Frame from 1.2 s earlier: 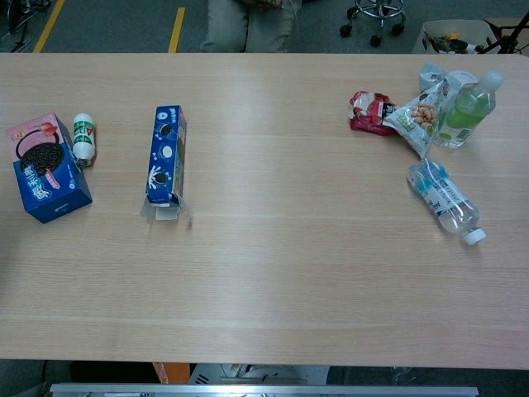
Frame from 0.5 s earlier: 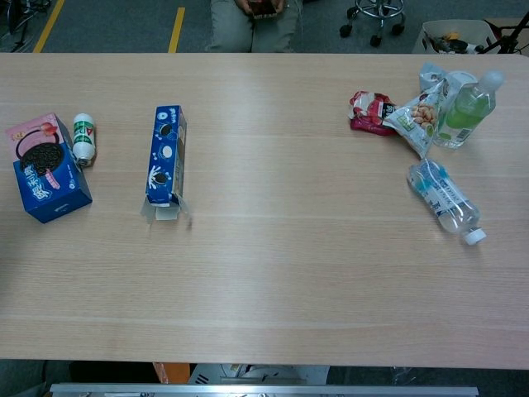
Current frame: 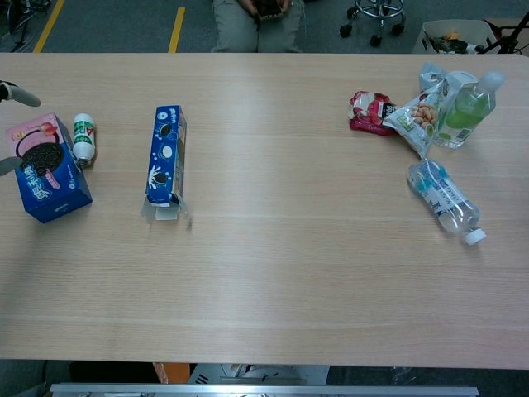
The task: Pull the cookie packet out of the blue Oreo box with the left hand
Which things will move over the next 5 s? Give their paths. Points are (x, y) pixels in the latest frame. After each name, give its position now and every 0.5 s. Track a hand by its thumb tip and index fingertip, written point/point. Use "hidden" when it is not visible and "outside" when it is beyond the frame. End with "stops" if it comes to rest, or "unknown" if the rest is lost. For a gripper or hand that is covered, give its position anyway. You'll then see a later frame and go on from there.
long blue Oreo box: (167, 159) (167, 159) (167, 159) (167, 159) (165, 159) (157, 160) (152, 167) (153, 178) (163, 174) (160, 176) (162, 169)
left robot hand: (21, 160)/(39, 103) (99, 185)/(141, 131) (129, 194)/(182, 154) (141, 189)/(197, 159) (141, 184)/(193, 157) (137, 182)/(175, 159) (138, 192)/(171, 165) (142, 201)/(171, 170) (141, 187)/(173, 149) (136, 182)/(169, 156) (143, 171)/(174, 151)

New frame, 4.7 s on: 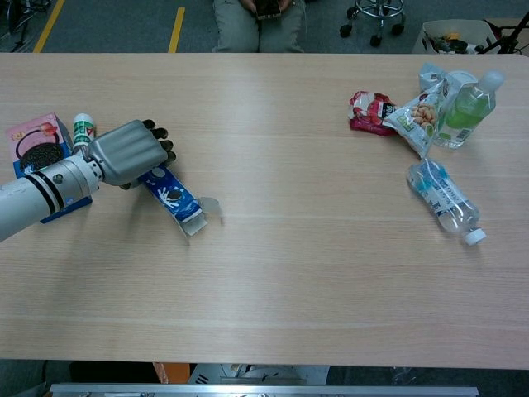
long blue Oreo box: (158, 177) (165, 163) (157, 127) (146, 112) (143, 101) (128, 110) (116, 124) (123, 145) (139, 161) (138, 170) (138, 170)
blue cookie packet with white lettering: hidden hidden (213, 194) (232, 217) (222, 228) stops
left robot hand: (139, 182)/(170, 162) (146, 163)/(176, 143) (144, 134)/(173, 115) (134, 122)/(164, 102) (129, 111)/(160, 91) (115, 118)/(147, 100) (103, 130)/(136, 116) (110, 148)/(144, 137) (117, 148)/(154, 133) (98, 123)/(145, 88) outside

